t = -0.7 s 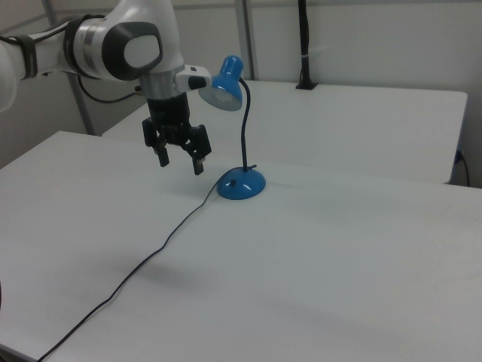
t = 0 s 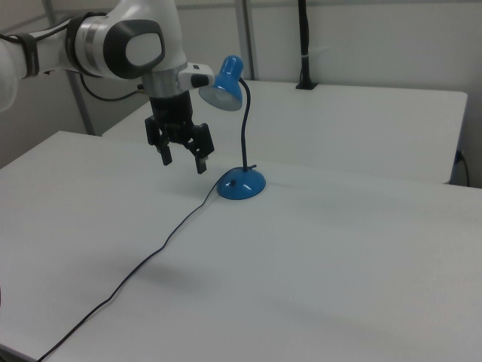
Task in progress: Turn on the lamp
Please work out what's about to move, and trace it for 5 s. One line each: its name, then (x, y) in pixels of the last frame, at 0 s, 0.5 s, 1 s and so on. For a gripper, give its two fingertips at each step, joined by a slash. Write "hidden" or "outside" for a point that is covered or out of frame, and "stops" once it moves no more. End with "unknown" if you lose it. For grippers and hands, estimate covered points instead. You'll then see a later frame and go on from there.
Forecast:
gripper: (201, 172)/(170, 165) (197, 172)/(182, 168) (206, 170)/(206, 170) (218, 170)/(218, 170) (226, 169)/(226, 169) (234, 173)/(233, 173) (234, 178)/(234, 178) (235, 181)/(235, 181) (227, 171)/(227, 171) (191, 168)/(186, 167) (201, 160)/(172, 152)

